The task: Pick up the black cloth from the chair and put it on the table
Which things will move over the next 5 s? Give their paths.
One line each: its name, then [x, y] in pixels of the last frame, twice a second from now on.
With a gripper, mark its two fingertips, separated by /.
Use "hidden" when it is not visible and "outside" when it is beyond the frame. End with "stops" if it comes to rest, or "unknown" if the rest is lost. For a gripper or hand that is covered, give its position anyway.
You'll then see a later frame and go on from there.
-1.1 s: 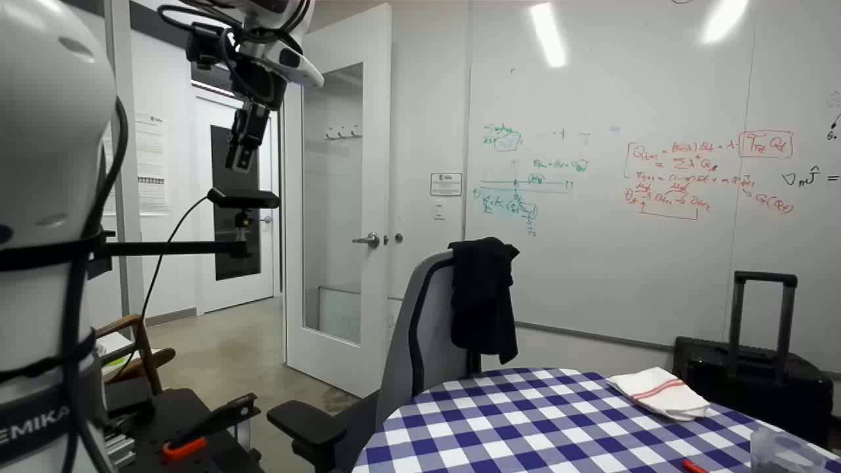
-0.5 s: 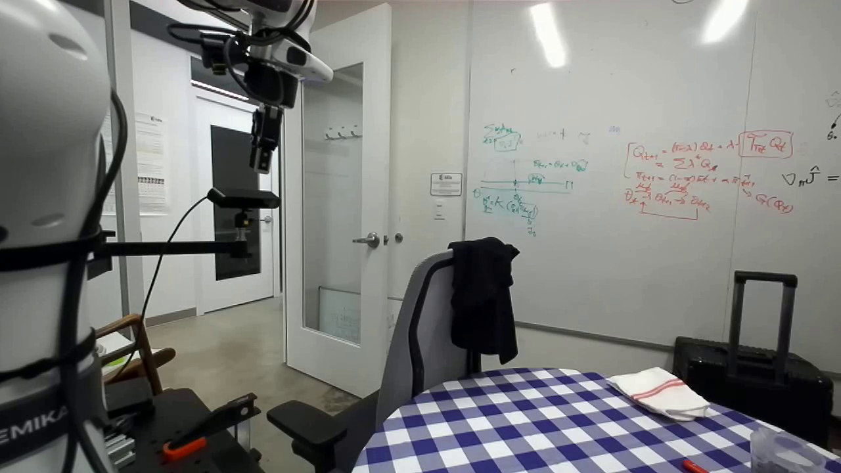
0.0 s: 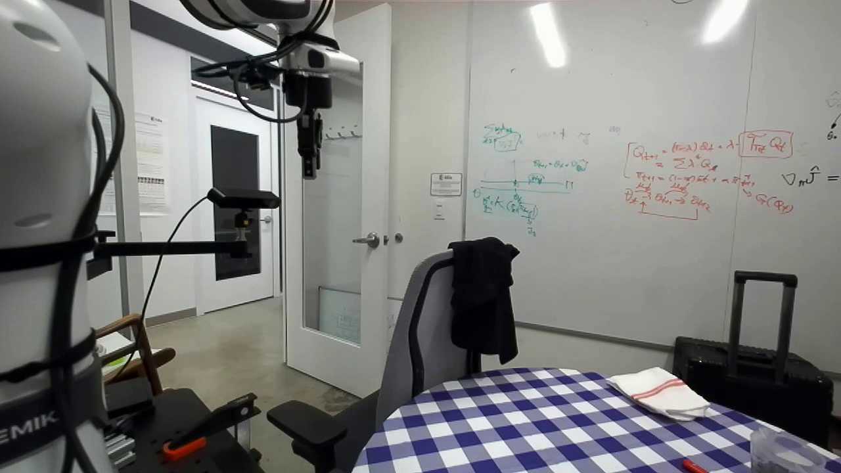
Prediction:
black cloth: [482, 296] [482, 296] [482, 296] [482, 296] [482, 296] [482, 296] [482, 296] [482, 295] [481, 289] [485, 279] [497, 270]
gripper: [313, 179]/[317, 170] [356, 169]/[365, 157] [356, 170]/[368, 158] [391, 172]/[414, 156] [406, 198]/[425, 184] [427, 229]/[443, 216] [443, 244]/[459, 231] [454, 252]/[462, 245] [458, 241]/[459, 240] [477, 191]/[478, 190] [518, 137]/[519, 136]

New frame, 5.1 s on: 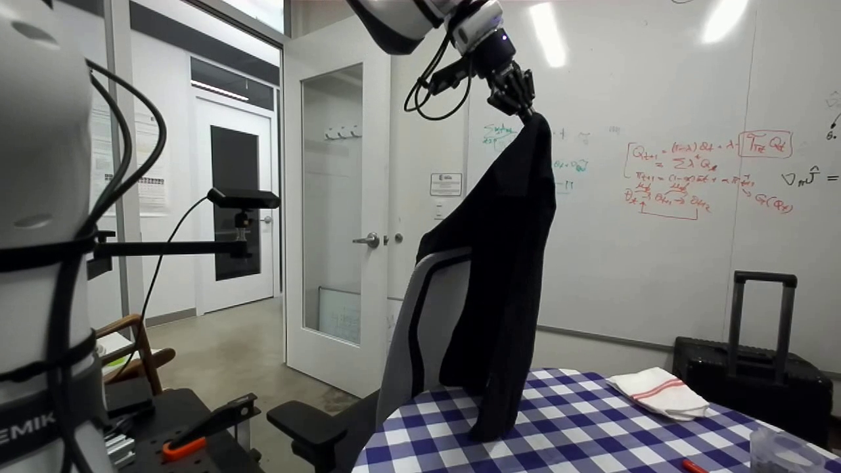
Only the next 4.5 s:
black cloth: [501, 268] [587, 285] [661, 295] [644, 307] [544, 353] [511, 378] [514, 395] [516, 413] [518, 423] [518, 423]
gripper: [534, 129]/[535, 128] [585, 105]/[587, 104] [662, 60]/[665, 58] [613, 97]/[615, 96] [510, 175]/[512, 174] [497, 229]/[498, 228] [516, 255]/[517, 254] [527, 253]/[536, 243] [504, 240]/[513, 224] [489, 219]/[491, 211]

